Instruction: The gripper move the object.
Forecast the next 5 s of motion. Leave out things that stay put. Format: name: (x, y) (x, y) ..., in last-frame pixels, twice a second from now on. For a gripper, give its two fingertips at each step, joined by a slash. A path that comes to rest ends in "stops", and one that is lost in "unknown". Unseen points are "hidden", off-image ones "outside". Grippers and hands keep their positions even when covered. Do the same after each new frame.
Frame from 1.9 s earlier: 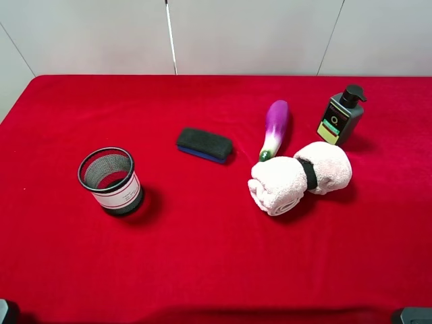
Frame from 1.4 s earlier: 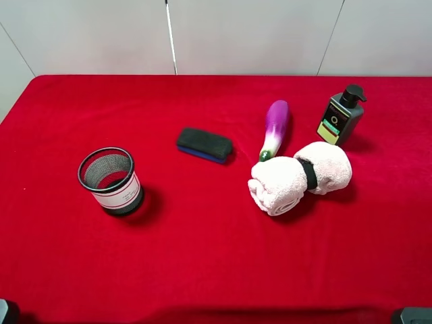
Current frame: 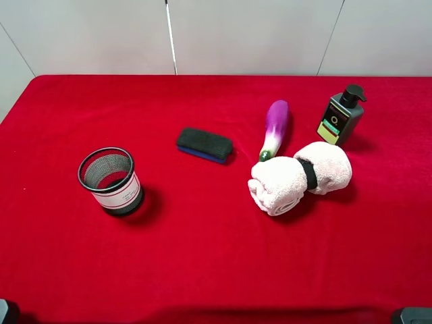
black robot gripper: outside outside outside (0, 162)/(15, 170) (0, 152)/(12, 163) (0, 140)/(25, 154) (8, 135)/(50, 152) (39, 142)/(82, 161) (61, 153)/(99, 172) (67, 162)/(104, 180) (73, 168)/(108, 187)

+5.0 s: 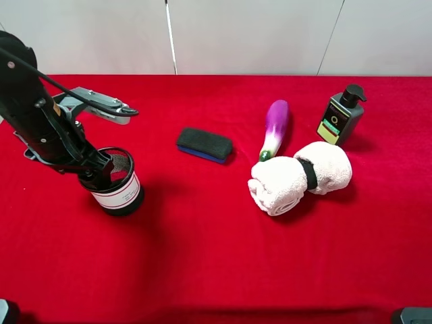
black mesh pen holder with white label: (111, 182) (111, 182) (111, 182) (111, 182) (110, 182) (110, 183) (110, 181) (112, 160) (129, 120) (181, 91) (208, 90)
black robot gripper: (73, 168)/(108, 187) (75, 170)/(109, 188) (76, 170)/(109, 188) (86, 176)/(100, 184) (91, 177)/(98, 180) (94, 176)/(98, 178) (94, 174)/(98, 176) (95, 151)/(99, 153) (113, 110)/(117, 112) (164, 81)/(169, 83) (191, 81)/(195, 83)

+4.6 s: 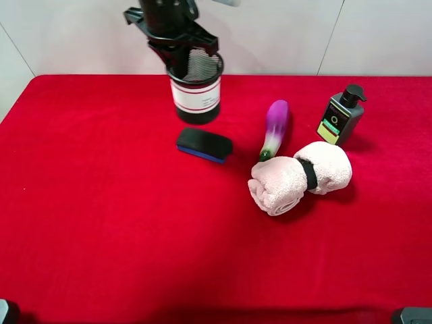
black mesh pen holder with white label: (195, 86) (211, 91) (219, 94) (225, 96) (223, 95) (222, 95) (222, 95) (223, 94) (222, 95) (220, 95) (218, 95)
black robot gripper: (178, 76)/(182, 78) (194, 82)/(199, 84) (204, 85)/(208, 87) (212, 86)/(216, 88) (211, 86)/(215, 88) (210, 86)/(214, 88) (211, 86)/(215, 87) (209, 84)/(216, 88) (204, 81)/(220, 90) (199, 79)/(223, 92) (195, 75)/(224, 91)

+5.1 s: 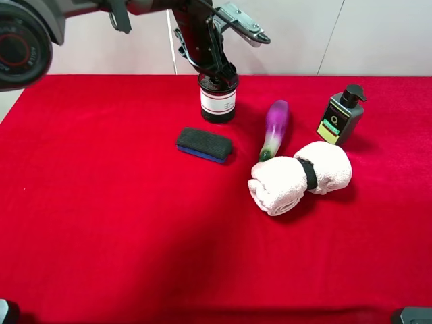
black robot gripper: (194, 74)/(223, 90) (177, 37)/(209, 59) (161, 39)/(198, 65) (121, 26)/(165, 54) (84, 18)/(139, 42) (49, 24)/(111, 45) (9, 49)/(67, 74) outside outside outside outside

